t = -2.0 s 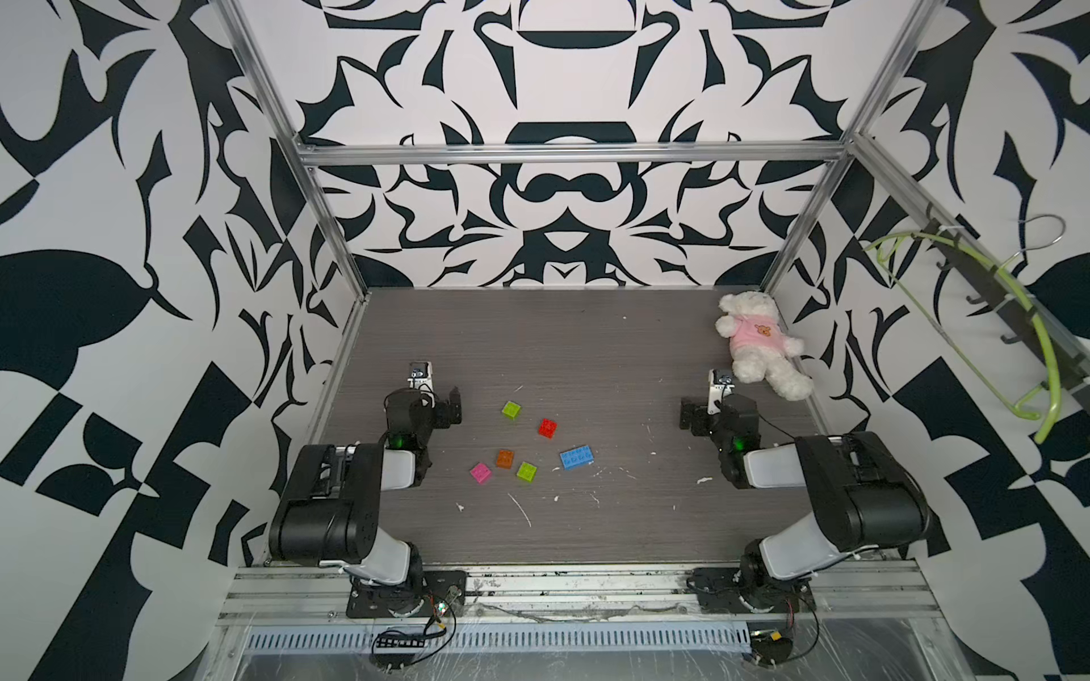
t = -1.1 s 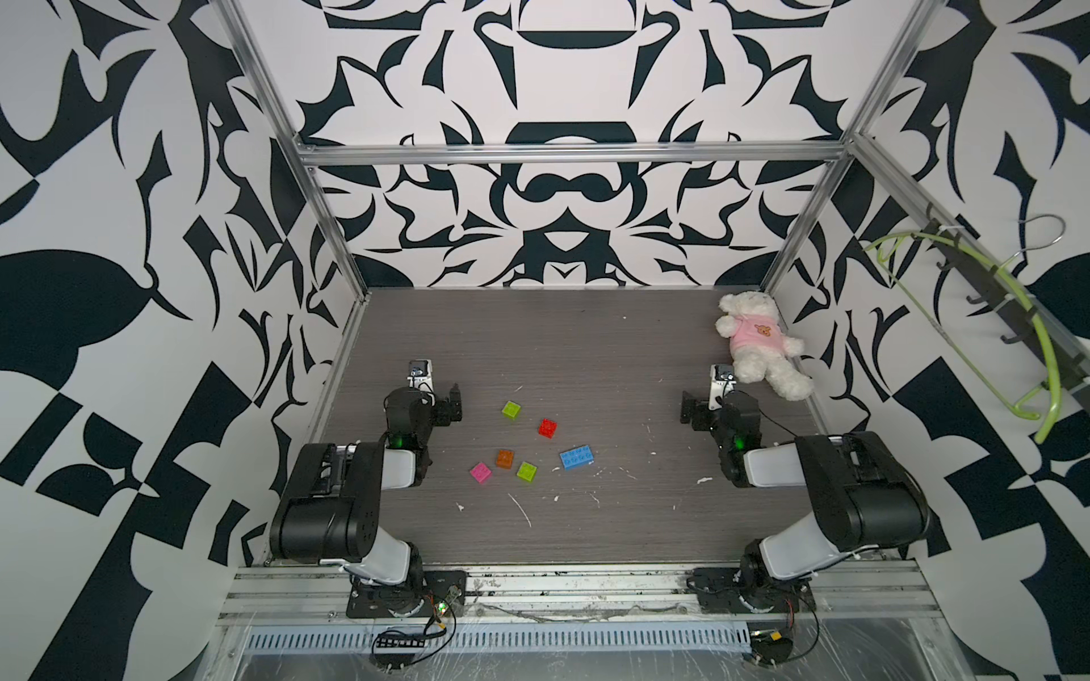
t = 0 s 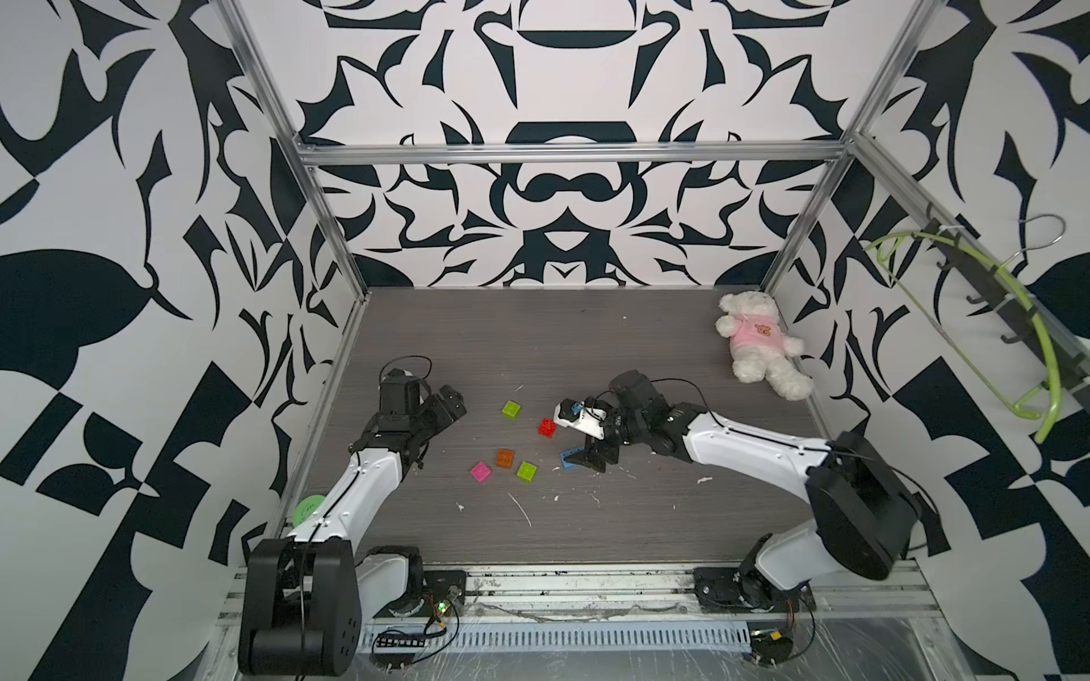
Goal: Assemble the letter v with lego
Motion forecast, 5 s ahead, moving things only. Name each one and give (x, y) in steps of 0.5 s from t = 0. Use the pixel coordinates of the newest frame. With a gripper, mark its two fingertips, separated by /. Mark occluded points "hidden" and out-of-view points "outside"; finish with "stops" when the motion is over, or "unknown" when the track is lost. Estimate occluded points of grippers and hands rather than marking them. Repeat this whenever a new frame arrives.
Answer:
long blue lego brick: (576, 456) (576, 456) (576, 453) (551, 426) stops
right gripper: (565, 458)/(588, 444) (574, 463)/(581, 446) (579, 460)/(579, 444) (553, 435)/(560, 420) stops

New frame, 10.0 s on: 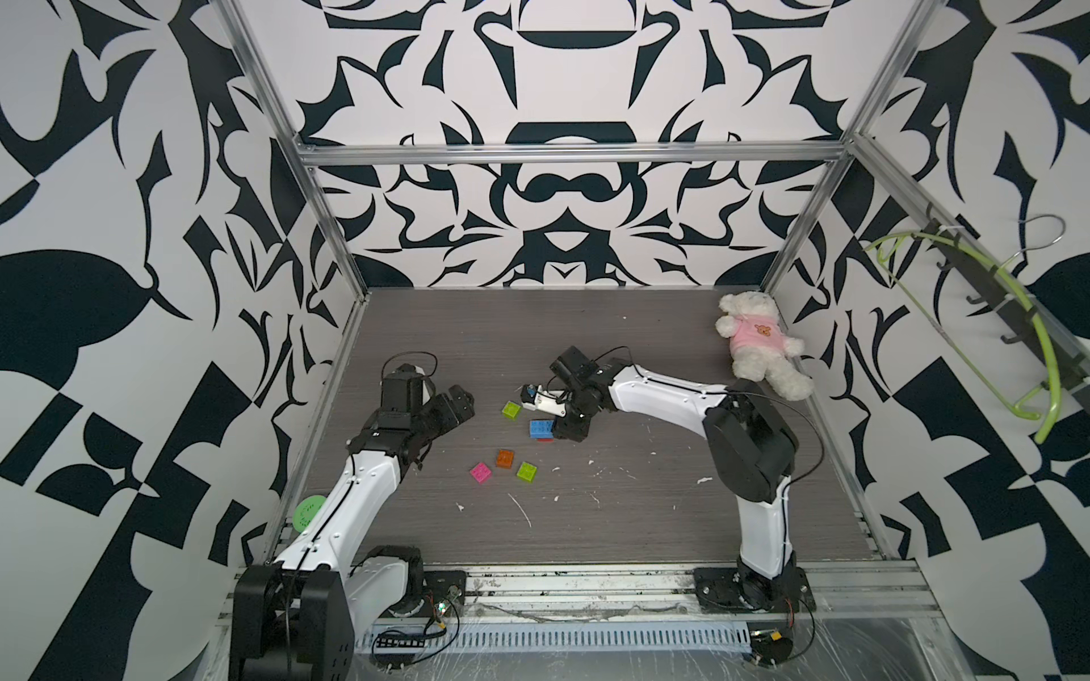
left gripper: (455, 386)/(473, 397) (502, 402)/(521, 402) (501, 409)/(519, 405) (501, 412)/(518, 408) (500, 417)/(517, 411) (506, 409)/(516, 412) (499, 419)/(516, 412) (508, 424)/(525, 417) (511, 417)/(528, 412) (515, 410)/(532, 406) (573, 396)/(590, 395)
right gripper: (555, 436)/(562, 415) (599, 424)/(618, 415) (582, 426)/(596, 415) (562, 428)/(573, 419) (548, 429)/(558, 422) (554, 427)/(562, 421) (589, 415)/(603, 410) (613, 427)/(627, 424) (618, 425)/(631, 422) (622, 423)/(636, 419) (636, 417)/(649, 417)

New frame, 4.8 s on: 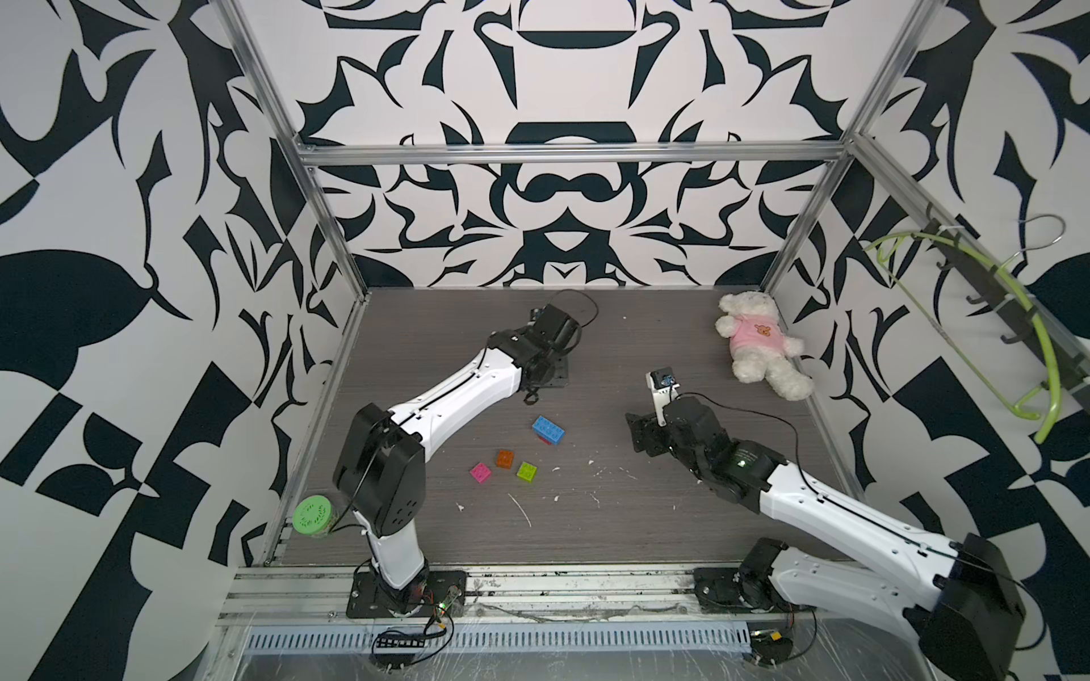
left gripper: (548, 385)/(565, 381) (610, 412)/(627, 415) (608, 421)/(632, 426) (531, 396)/(549, 410) (505, 385)/(524, 401) (517, 395)/(540, 408) (537, 405)/(545, 420) (550, 409)/(545, 424) stops
right gripper: (627, 417)/(640, 415) (649, 417)/(663, 419) (652, 424)/(666, 424) (574, 448)/(591, 435) (550, 450)/(566, 433) (561, 440)/(577, 426) (588, 421)/(604, 412) (605, 414)/(621, 406) (597, 413)/(613, 402) stops

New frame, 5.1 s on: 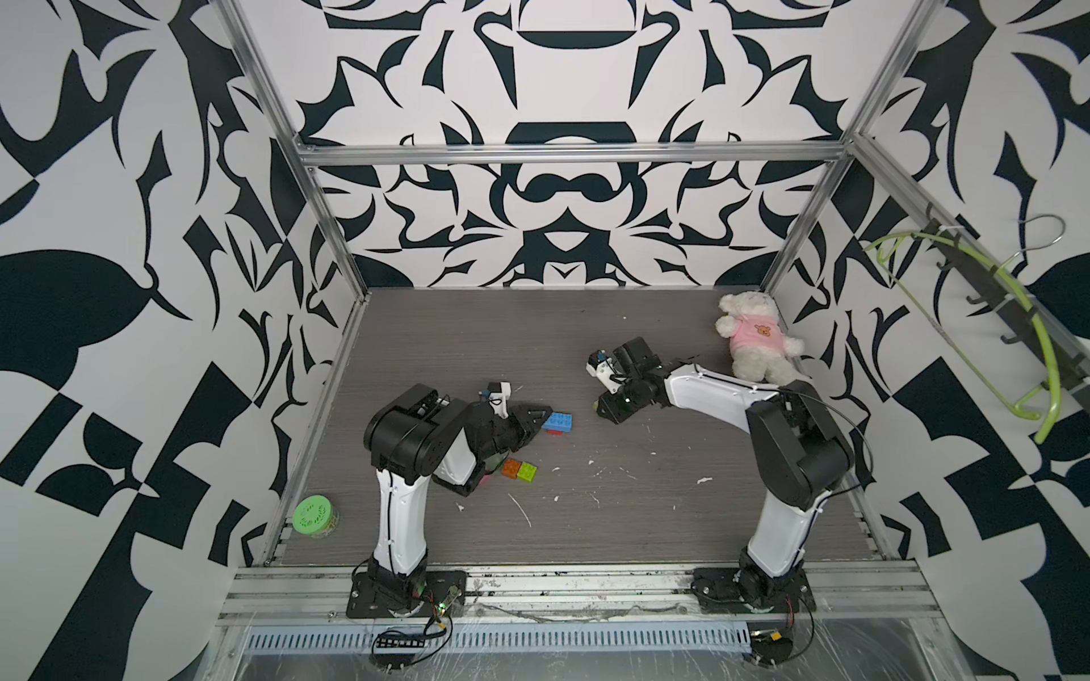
small lime green lego brick: (613, 398) (567, 412) stops
right gripper: (599, 410)/(608, 395) (571, 422)/(574, 405) stops

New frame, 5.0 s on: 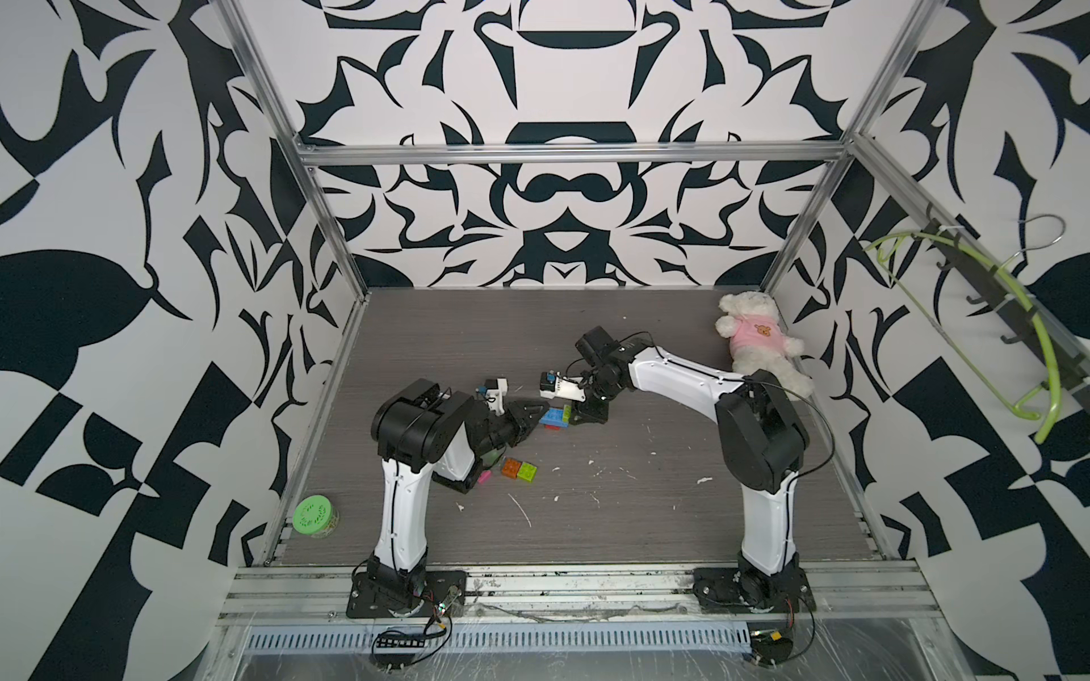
long blue lego brick: (555, 417) (552, 415) (552, 415) (554, 415) (557, 414) (563, 415) (570, 417) (562, 416) (550, 411) (553, 396) (557, 386)
small red lego brick: (554, 424) (550, 422) (550, 422) (550, 422) (552, 421) hidden hidden hidden hidden hidden (555, 393)
small lime green lego brick: (569, 414) (567, 414) (567, 414) (569, 415) (570, 413) (577, 416) (583, 418) (575, 417) (564, 410) (567, 392) (571, 381)
left gripper: (550, 405)/(545, 419) (548, 402)/(542, 417) (548, 402)/(542, 417) (548, 401)/(542, 417) (550, 400)/(545, 416) (561, 402)/(554, 420) (571, 403)/(563, 423) (565, 408)/(556, 425) (552, 406)/(545, 421) (555, 390)/(547, 406) (559, 380)/(550, 397)
right gripper: (572, 422)/(574, 405) (569, 422)/(571, 405) (565, 422)/(571, 403) (563, 402)/(576, 387) (601, 389)/(613, 377) (602, 393)/(615, 382) (603, 398)/(616, 387) (603, 404)/(617, 394) (588, 399)/(605, 391) (578, 393)/(586, 380) (572, 390)/(574, 373)

